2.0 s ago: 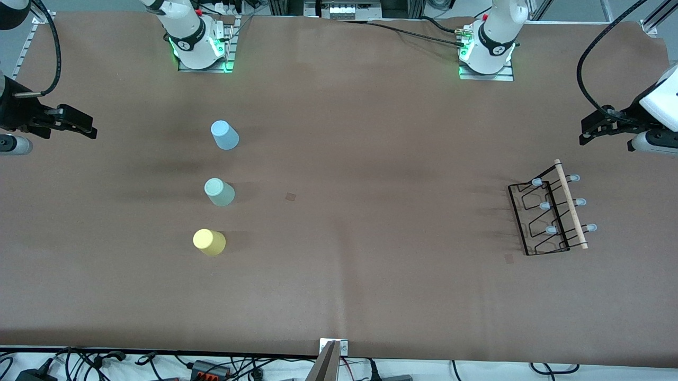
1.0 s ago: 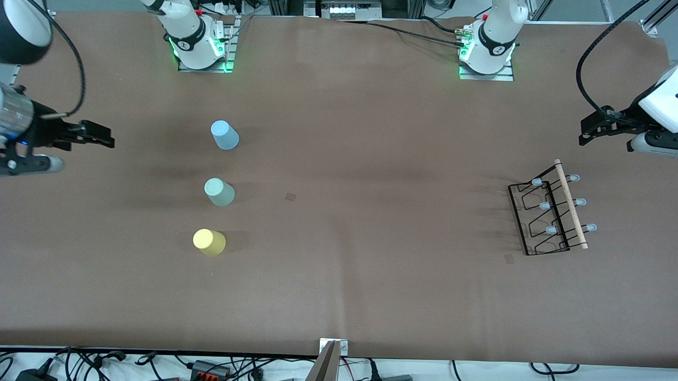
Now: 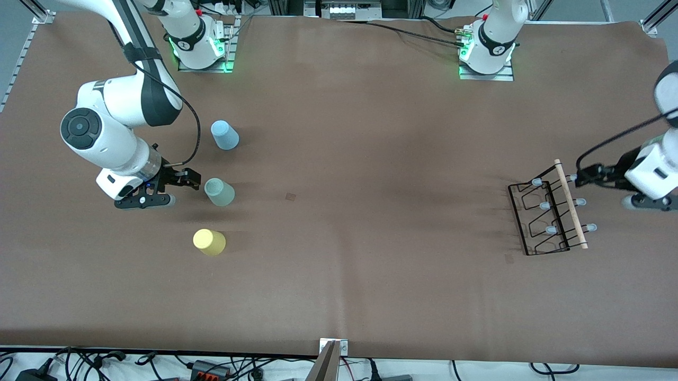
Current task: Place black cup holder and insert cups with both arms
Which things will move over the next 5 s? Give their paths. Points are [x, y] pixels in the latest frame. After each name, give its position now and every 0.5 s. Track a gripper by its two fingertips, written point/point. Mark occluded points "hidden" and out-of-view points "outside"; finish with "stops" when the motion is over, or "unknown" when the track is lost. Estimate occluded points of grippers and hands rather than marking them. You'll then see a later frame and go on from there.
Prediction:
black wire cup holder: [551, 210] [551, 210] [551, 210] [555, 216] [513, 210] [439, 190] [385, 176] [376, 174] [367, 172] stops
pale green cup: [219, 192] [219, 192] [219, 192] [219, 192] [219, 192] [219, 192] [217, 192] [215, 190] [212, 187] [202, 172] [232, 153]
robot's left gripper: [578, 182]/[615, 184] [557, 202]/[584, 202] [560, 202]/[568, 202] [568, 207]/[574, 207] [524, 201]/[531, 202] [443, 179]/[449, 179] [389, 157]/[395, 158] [371, 159]/[377, 159] [363, 158]/[368, 158] [363, 155]/[383, 154] [408, 130]/[445, 127]
robot's right gripper: [164, 190]/[196, 187] [178, 188]/[208, 187] [193, 188]/[222, 188] [196, 190]/[224, 190] [200, 188]/[227, 188] [201, 188]/[227, 188] [205, 190]/[224, 190] [205, 190]/[224, 189] [201, 185]/[221, 185] [183, 166]/[205, 166] [210, 150]/[233, 153]

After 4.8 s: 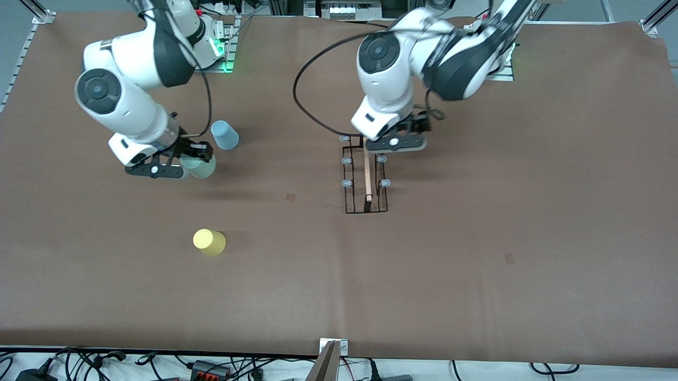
pale green cup: [198, 163] [281, 139] [307, 138] [334, 137] [347, 138] [345, 141] stops
robot's left gripper: [382, 139]/[415, 136] [456, 137]/[496, 139] [538, 150]/[581, 153] [570, 165]/[612, 168] [570, 155]/[612, 159] [576, 142]/[620, 146] stops
robot's right gripper: [183, 158]/[206, 159] [271, 129]/[292, 135] [330, 119]/[350, 126] [335, 123]/[354, 130] [333, 125]/[361, 135] [271, 143]/[302, 154] [196, 203]/[228, 206] [201, 234]/[231, 233] [193, 239]/[223, 238] stops

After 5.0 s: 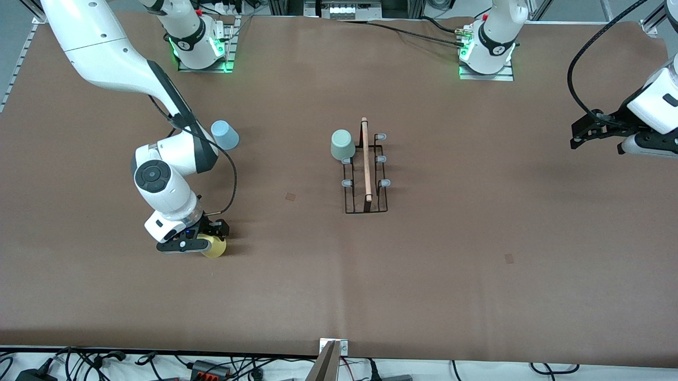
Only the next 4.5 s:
yellow cup: [211, 244] [211, 247] [240, 228] [286, 207] [333, 187] [348, 186] stops
robot's right gripper: [193, 241]/[222, 239] [197, 245]/[217, 243] [226, 220]/[249, 222] [307, 180]/[330, 185] [332, 174]/[353, 178] [337, 177]/[359, 182] [315, 174]/[347, 182] [161, 172]/[198, 186] [50, 148]/[93, 155] [21, 128]/[63, 131]

